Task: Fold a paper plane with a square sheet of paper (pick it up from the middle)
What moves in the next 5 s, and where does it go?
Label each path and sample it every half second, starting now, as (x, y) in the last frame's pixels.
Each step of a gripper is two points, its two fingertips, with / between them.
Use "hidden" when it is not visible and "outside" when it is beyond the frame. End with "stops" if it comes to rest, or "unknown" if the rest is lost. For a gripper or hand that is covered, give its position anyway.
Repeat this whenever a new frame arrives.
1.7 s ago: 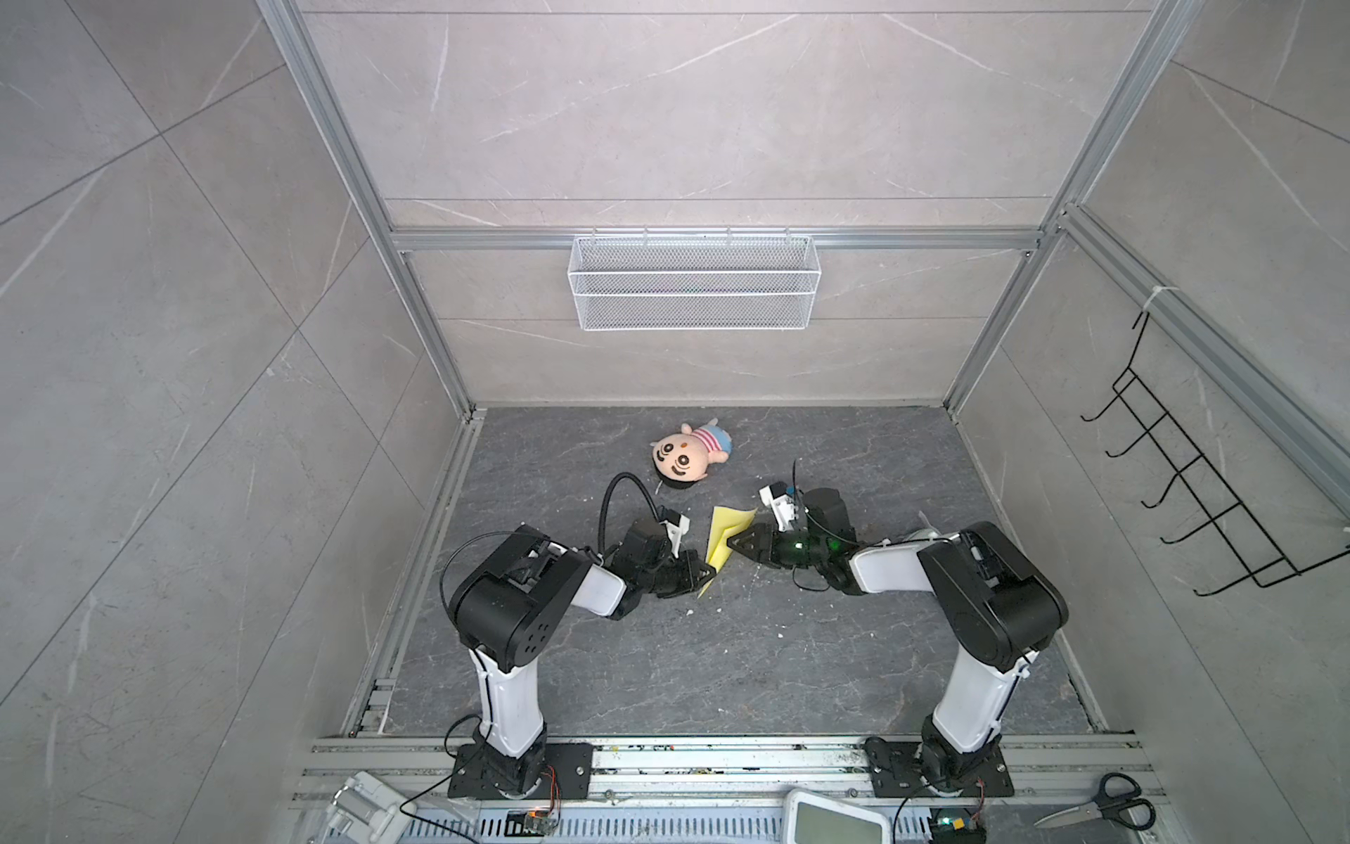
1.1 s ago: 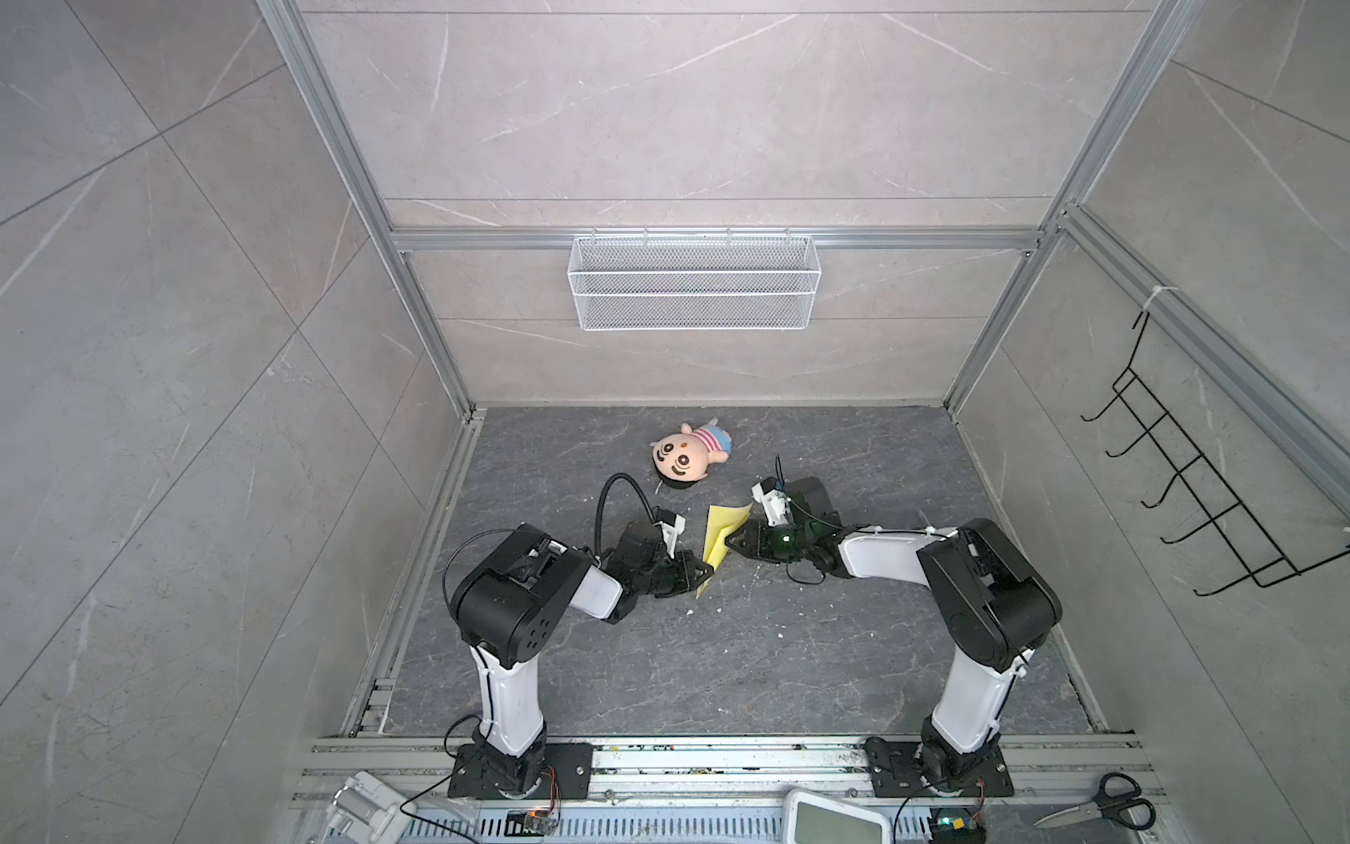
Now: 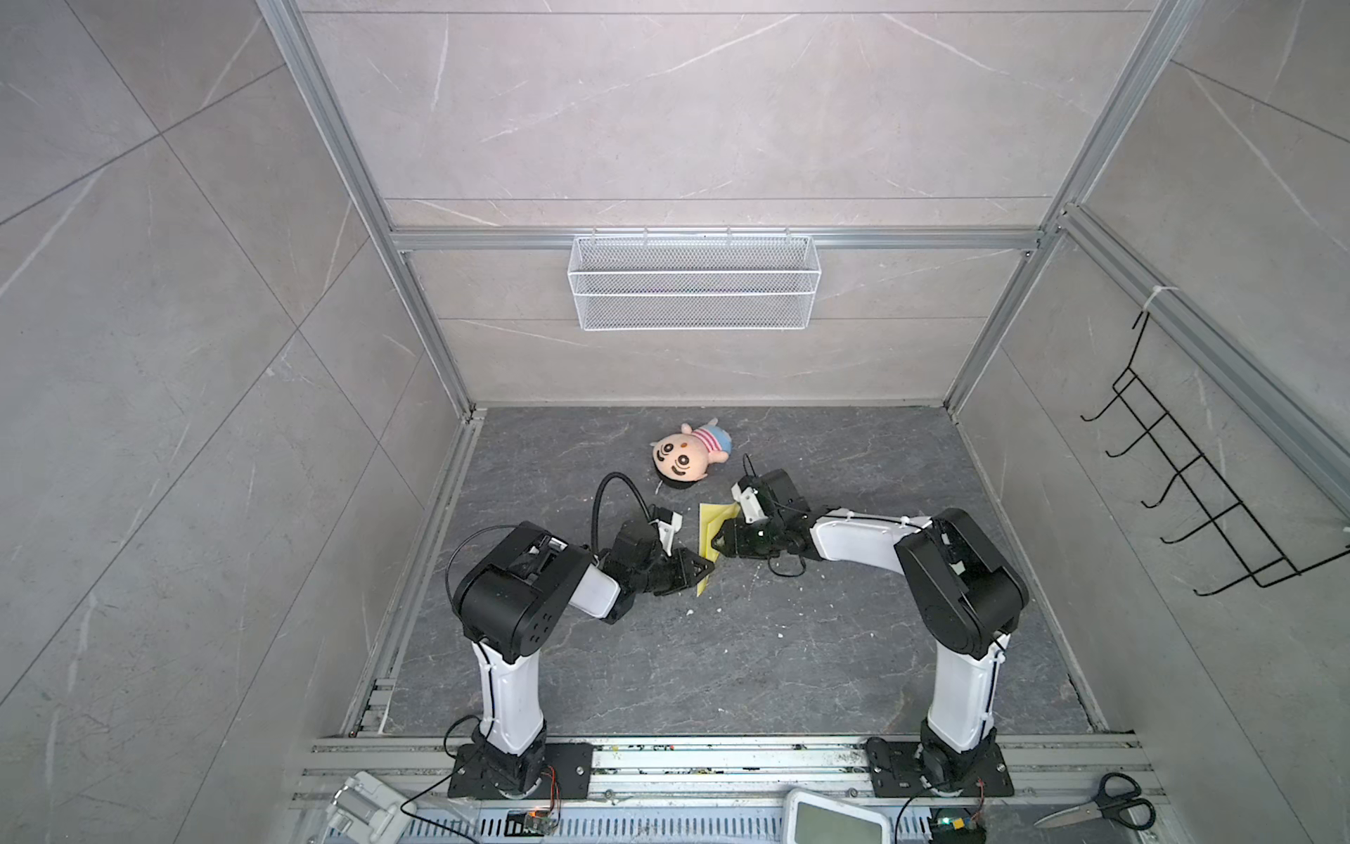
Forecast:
yellow folded paper: (715, 534) (711, 532) (706, 530) (702, 527) (700, 525) (700, 527) (714, 533) (742, 540) (759, 545) stops
robot's left gripper: (708, 568)/(713, 566) (703, 565)/(713, 562) (700, 560)/(710, 559) (700, 560)/(708, 560) (699, 561)/(708, 561) (700, 561)/(711, 562) (691, 559)/(706, 560) (712, 557)/(740, 574) (742, 558)/(761, 583) (749, 564)/(757, 576) (750, 568)/(753, 572)
robot's right gripper: (713, 545)/(733, 546) (713, 543)/(734, 546) (712, 542)/(734, 546) (715, 550)/(737, 554) (705, 525)/(728, 533) (707, 531)/(721, 537) (719, 538)/(720, 539) (765, 542)/(766, 543) (776, 553)/(777, 554) (772, 556)/(773, 557) (775, 546)/(785, 567)

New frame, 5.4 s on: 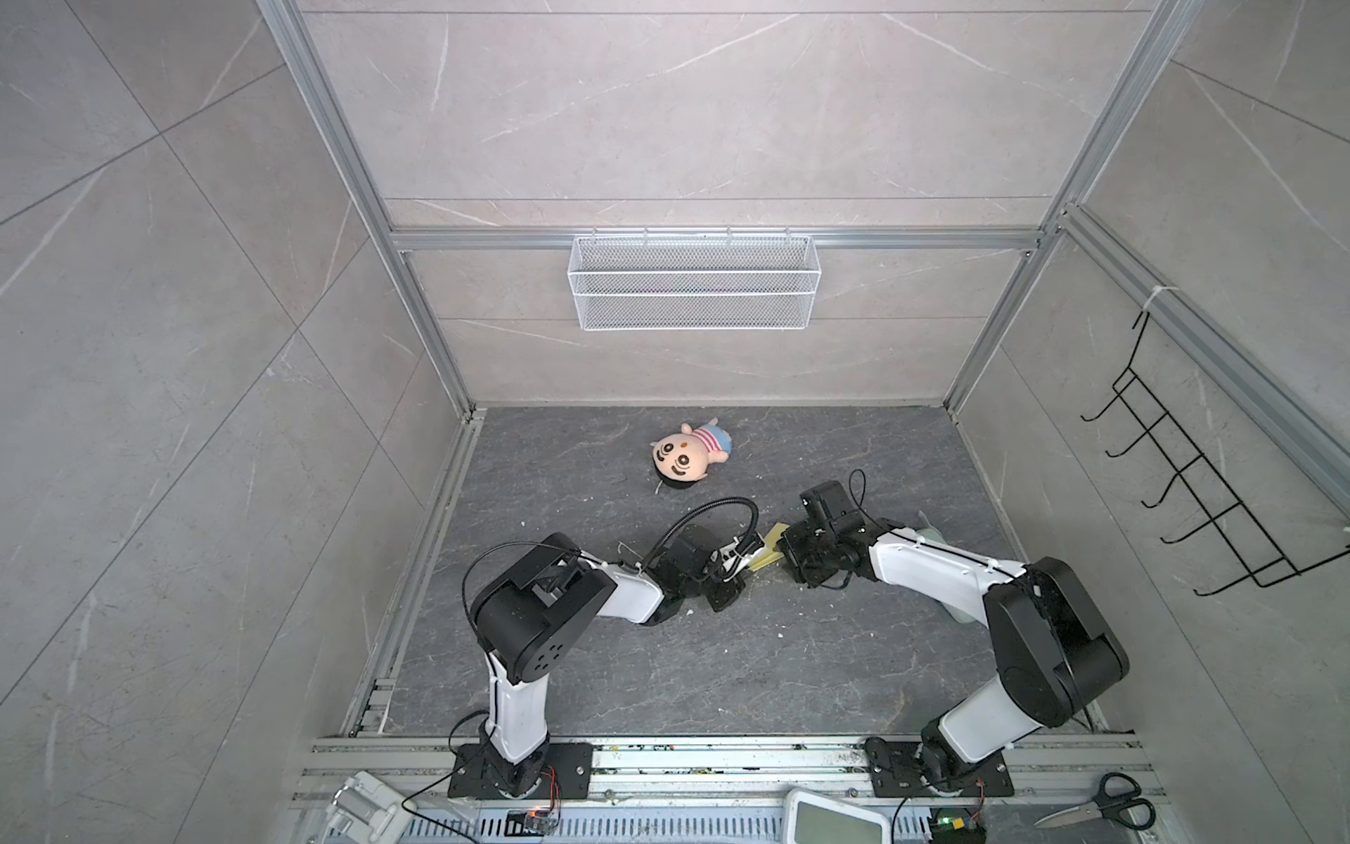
robot's right gripper: (775, 548)/(784, 565) (772, 553)/(780, 566) (776, 560)/(777, 561) (774, 541)/(794, 570) (802, 528)/(829, 556) (810, 543)/(839, 569) (791, 552)/(810, 565) (759, 567)/(765, 571) stops

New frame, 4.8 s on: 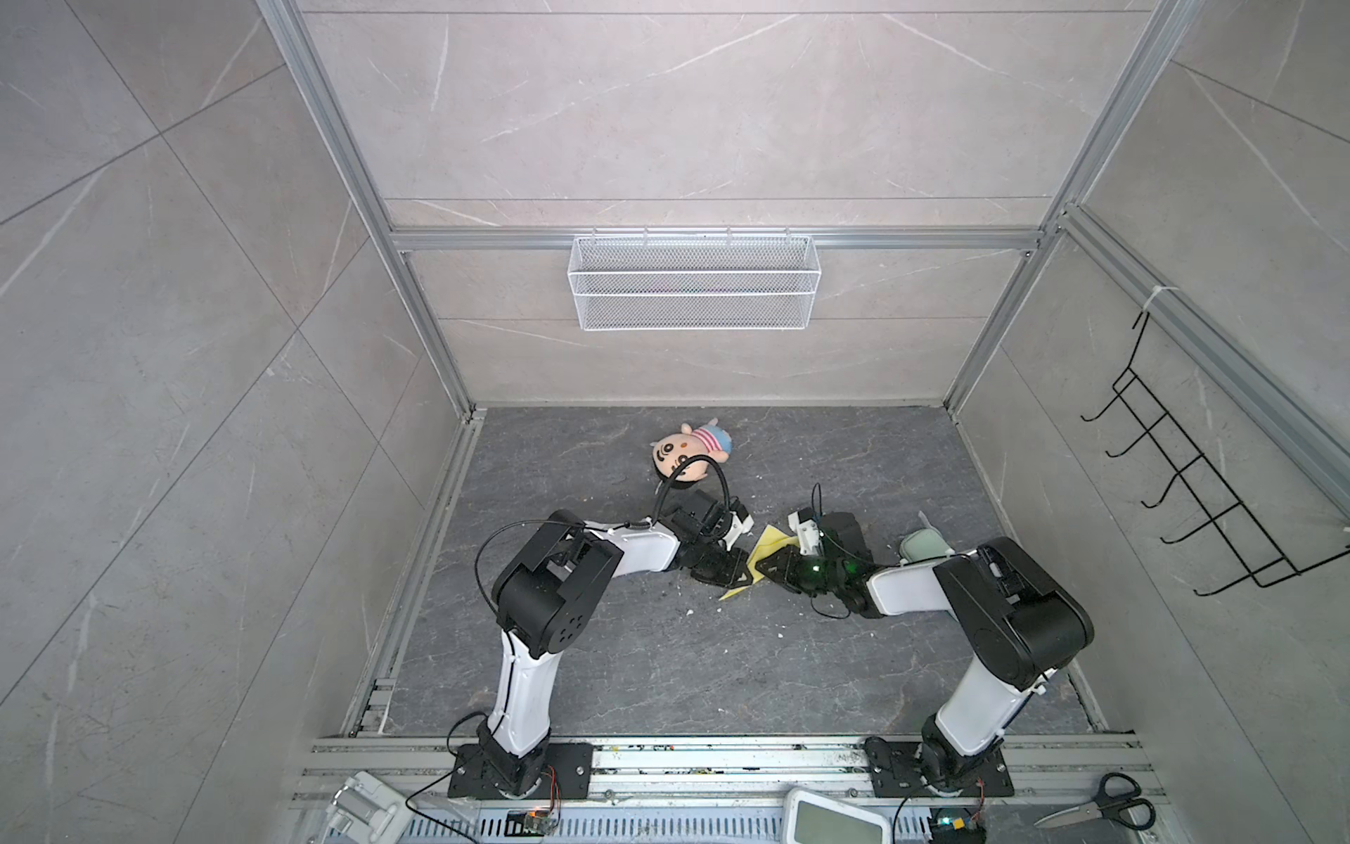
robot's left gripper: (750, 583)/(752, 583) (751, 583)/(751, 583) (750, 583)/(752, 584) (736, 584)/(746, 585) (731, 586)/(739, 585) (733, 584)/(736, 583) (735, 587)/(736, 587) (735, 590)/(738, 590) (732, 583)/(741, 582) (720, 587)/(730, 584) (721, 580)/(729, 577)

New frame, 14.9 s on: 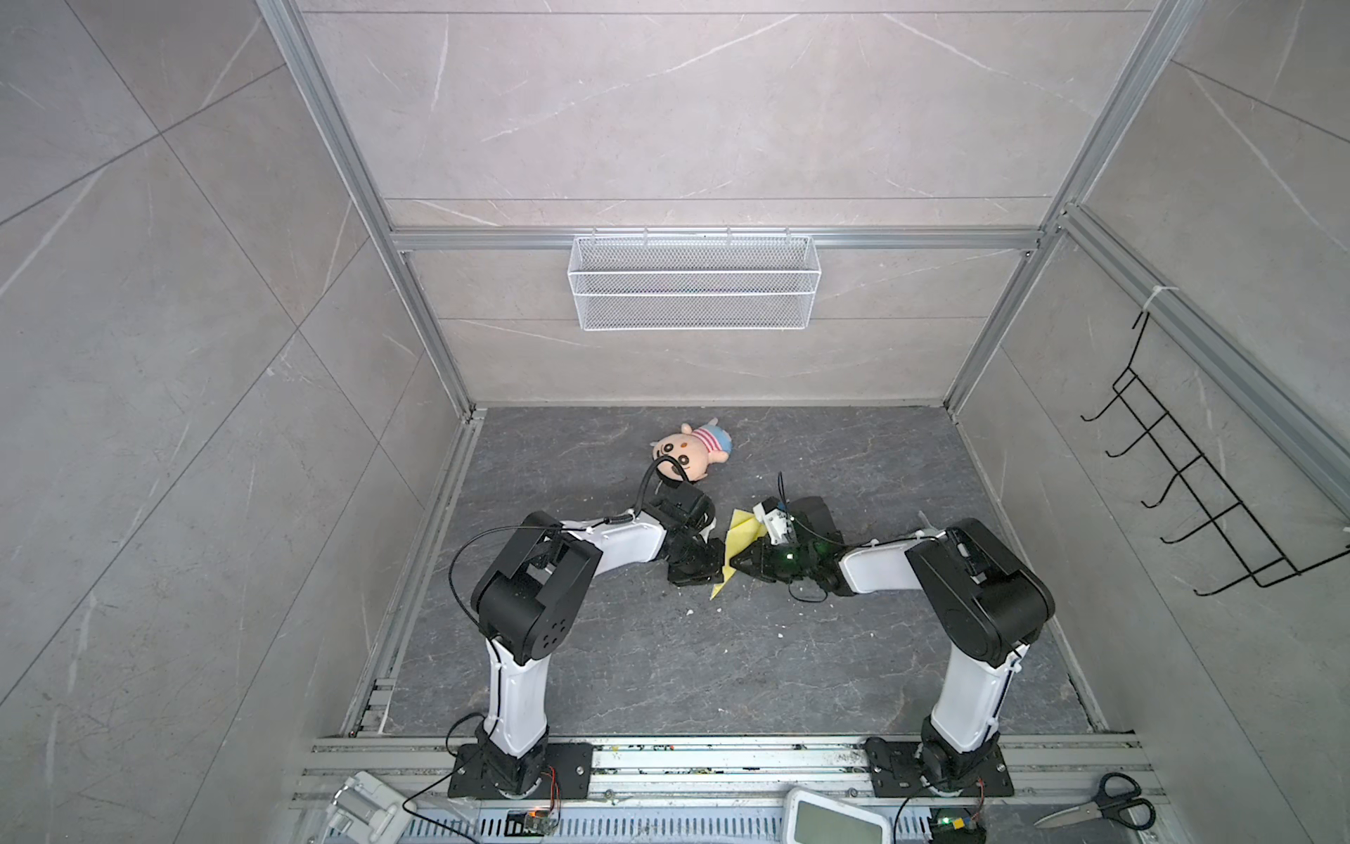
robot's right gripper: (730, 562)/(733, 563) (739, 552)/(742, 553) (754, 533)/(756, 535) (782, 516)/(785, 518) (742, 538)/(745, 539) (761, 524)/(763, 526) (782, 518)/(785, 521) (730, 549)/(733, 550) stops

